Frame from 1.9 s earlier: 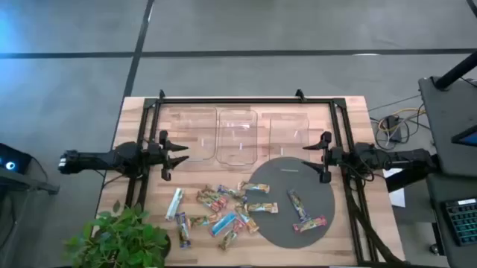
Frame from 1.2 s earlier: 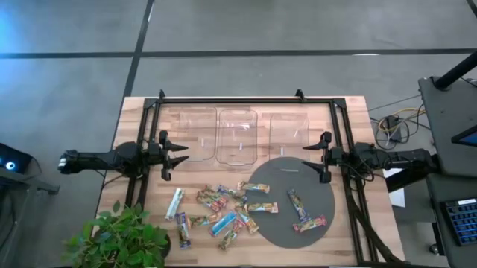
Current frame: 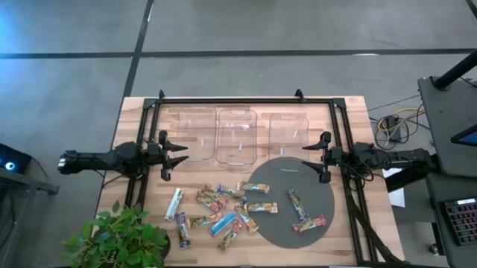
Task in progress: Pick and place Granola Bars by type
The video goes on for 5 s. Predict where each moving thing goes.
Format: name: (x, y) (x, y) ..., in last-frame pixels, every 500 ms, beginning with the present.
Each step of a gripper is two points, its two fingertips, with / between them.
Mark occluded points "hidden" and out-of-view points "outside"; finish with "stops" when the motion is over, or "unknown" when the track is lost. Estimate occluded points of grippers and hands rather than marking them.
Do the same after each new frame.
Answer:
robot's right gripper: (301, 162)/(301, 149) (301, 161)/(302, 148) (303, 171)/(298, 165) (326, 157)/(314, 156) (315, 193)/(321, 187) (304, 206)/(314, 198) (292, 208)/(305, 199) (294, 202)/(303, 197) (291, 205)/(301, 198) (291, 203)/(301, 196) (295, 201)/(302, 196)

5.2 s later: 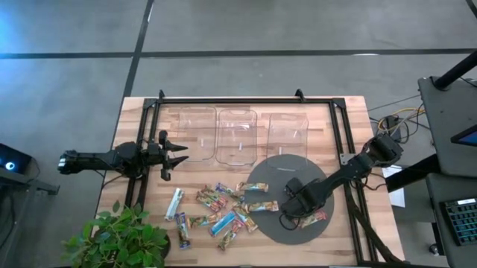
dark blue granola bar: hidden (288, 165) (284, 134) stops
robot's left gripper: (188, 150)/(189, 157) (188, 150)/(189, 157) (188, 150)/(189, 157) (188, 150)/(189, 157) (188, 149)/(189, 157) (182, 136)/(179, 137) (183, 147)/(185, 148) (175, 183)/(180, 187) (171, 197)/(177, 199) (171, 198)/(179, 203) (171, 200)/(179, 204)
robot's right gripper: (296, 202)/(301, 198) (284, 166)/(287, 165) (283, 147)/(292, 143) (305, 203)/(307, 191) (306, 211)/(310, 199) (307, 210)/(309, 198) (308, 203)/(312, 192) stops

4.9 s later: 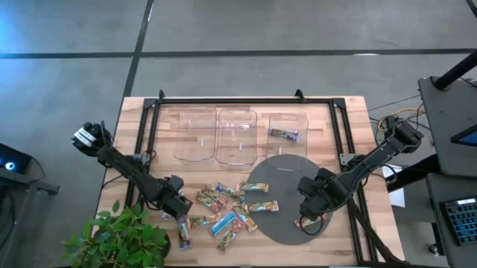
orange granola bar with pale blue back: (174, 204) (182, 192) (191, 180) (194, 168) (195, 157) (197, 145) (194, 138) (196, 137) (201, 140) stops
robot's left gripper: (172, 200)/(180, 204) (177, 203)/(180, 205) (194, 186)/(196, 187) (178, 133)/(179, 133) (203, 137)/(203, 137) (198, 142)/(197, 142) (198, 133)/(199, 132) (193, 131)/(195, 131) (198, 135)/(203, 137) (207, 180)/(207, 188) (208, 194)/(207, 202)

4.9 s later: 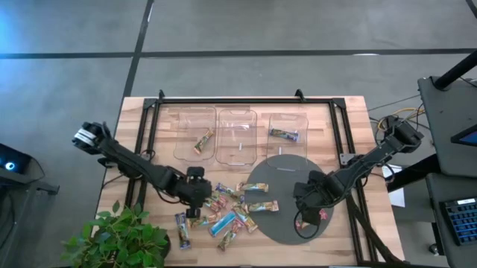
pink granola bar with blue back: (311, 220) (311, 220) (311, 220) (311, 220) (311, 220) (311, 220) (311, 220) (311, 220) (311, 221) (296, 202) (274, 177)
pink granola bar: (209, 202) (209, 202) (208, 203) (208, 203) (221, 162) (231, 137) (234, 141) (238, 145) stops
robot's left gripper: (208, 192)/(208, 200) (209, 196)/(207, 204) (207, 200)/(205, 207) (207, 204)/(206, 206) (221, 163)/(222, 164) (235, 128)/(237, 129) (237, 134)/(240, 136) (223, 147)/(226, 149) (222, 154)/(225, 157) (216, 163)/(219, 166) (208, 179)/(211, 182)
robot's right gripper: (306, 208)/(307, 196) (312, 211)/(315, 200) (312, 210)/(315, 199) (311, 209)/(314, 197) (311, 208)/(314, 197) (317, 215)/(320, 204) (317, 218)/(317, 206) (318, 226)/(315, 214) (314, 225)/(312, 216) (308, 220)/(309, 217) (256, 158)/(258, 156)

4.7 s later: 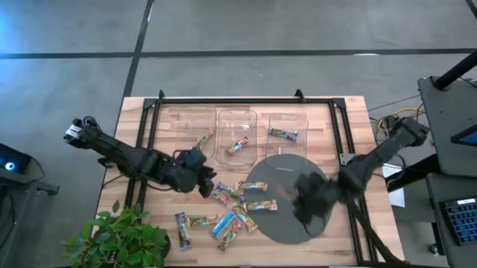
pink granola bar with blue back: (291, 195) (266, 168) (244, 144) (244, 144) stops
pink granola bar: (215, 194) (215, 194) (215, 194) (215, 194) (215, 194) (215, 194) (217, 193) (219, 193) (228, 156) (235, 140) (238, 149)
robot's left gripper: (214, 170)/(216, 173) (206, 182)/(209, 185) (203, 189)/(204, 193) (207, 186)/(207, 191) (210, 187)/(209, 195) (212, 187)/(211, 194) (213, 189)/(211, 196) (213, 193)/(213, 196) (229, 135)/(231, 135) (230, 140)/(233, 142) (231, 151)/(235, 156)
robot's right gripper: (292, 202)/(293, 200) (247, 142)/(250, 141) (238, 153)/(243, 146) (265, 175)/(268, 162) (277, 179)/(281, 159) (279, 179)/(284, 159) (280, 179)/(284, 159) (280, 171)/(287, 153) (284, 145)/(299, 133) (280, 160)/(293, 145) (273, 183)/(277, 163)

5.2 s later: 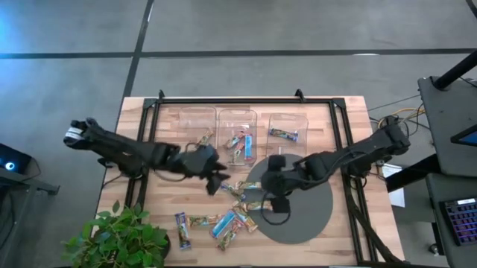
pink granola bar: (230, 235) (230, 235) (230, 235) (230, 228) (228, 208) (227, 189) (234, 137) (233, 145) stops
robot's left gripper: (227, 167)/(230, 174) (217, 187)/(220, 194) (210, 202)/(211, 210) (206, 202)/(208, 210) (207, 198)/(209, 206) (205, 195)/(208, 203) (206, 188)/(209, 195) (204, 191)/(209, 197) (217, 196)/(222, 201) (223, 210)/(228, 216) (224, 214)/(229, 221)
robot's right gripper: (265, 199)/(263, 178) (255, 228)/(245, 210) (241, 243)/(230, 226) (238, 239)/(231, 227) (245, 230)/(243, 227) (237, 187)/(237, 184) (236, 142)/(239, 140) (234, 149)/(239, 139) (250, 161)/(262, 146) (262, 166)/(276, 152) (264, 173)/(277, 158)

